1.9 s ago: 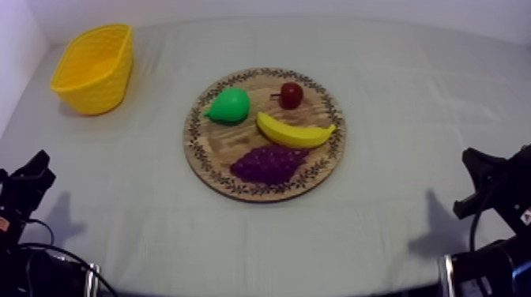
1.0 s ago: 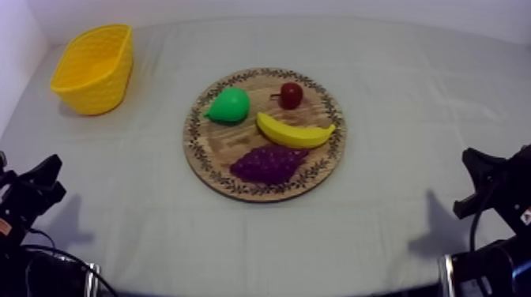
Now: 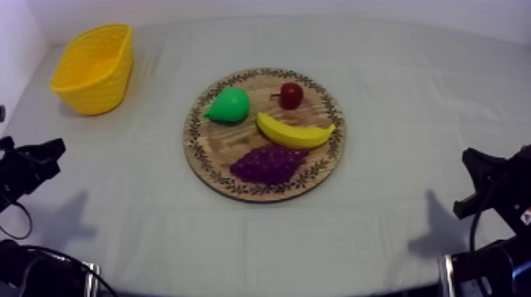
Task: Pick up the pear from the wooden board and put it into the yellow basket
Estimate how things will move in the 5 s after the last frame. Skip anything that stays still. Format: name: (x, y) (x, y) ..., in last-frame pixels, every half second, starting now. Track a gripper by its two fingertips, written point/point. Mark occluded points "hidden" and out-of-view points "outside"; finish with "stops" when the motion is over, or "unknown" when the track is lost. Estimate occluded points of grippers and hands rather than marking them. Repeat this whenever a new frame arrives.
robot's left gripper: (63, 148)/(63, 148) (60, 120)/(60, 120) (89, 75)/(89, 75) (136, 67)/(136, 67) (190, 60)/(190, 60) (203, 61)/(203, 61) (205, 66)/(205, 66) (202, 60)/(205, 73) (192, 62)/(208, 98) (204, 78)/(221, 117) (222, 91)/(239, 127)

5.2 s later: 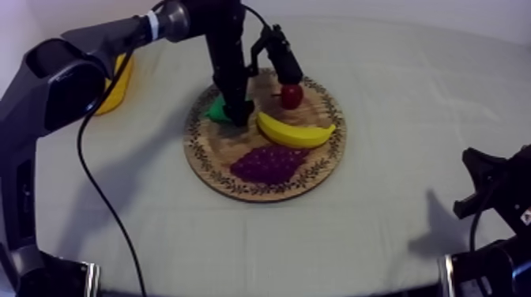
green toy pear: (229, 105) (226, 104) (229, 83) (221, 50) (186, 21) (134, 16) (81, 10) (75, 32) (86, 57) (97, 69) (105, 68)
robot's left gripper: (226, 94)/(244, 128) (223, 100)/(237, 124) (228, 82)/(243, 109) (220, 48)/(237, 81) (180, 20)/(200, 48) (111, 3)/(133, 19) (65, 12)/(89, 20) (69, 40)/(93, 45) (76, 62)/(100, 65) (72, 67)/(107, 67) (69, 62)/(105, 61)

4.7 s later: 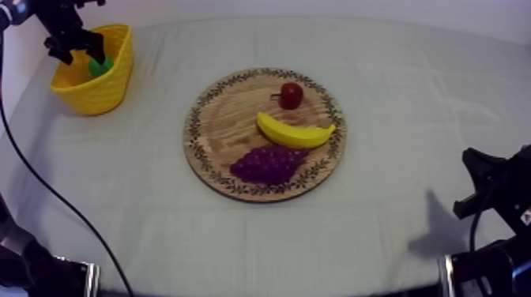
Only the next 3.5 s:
robot's left gripper: (70, 67)/(106, 66) (69, 52)/(107, 49) (66, 13)/(99, 9) outside (47, 8)/(48, 8) (29, 72)/(29, 72) (38, 140)/(38, 140) (40, 164)/(40, 164)

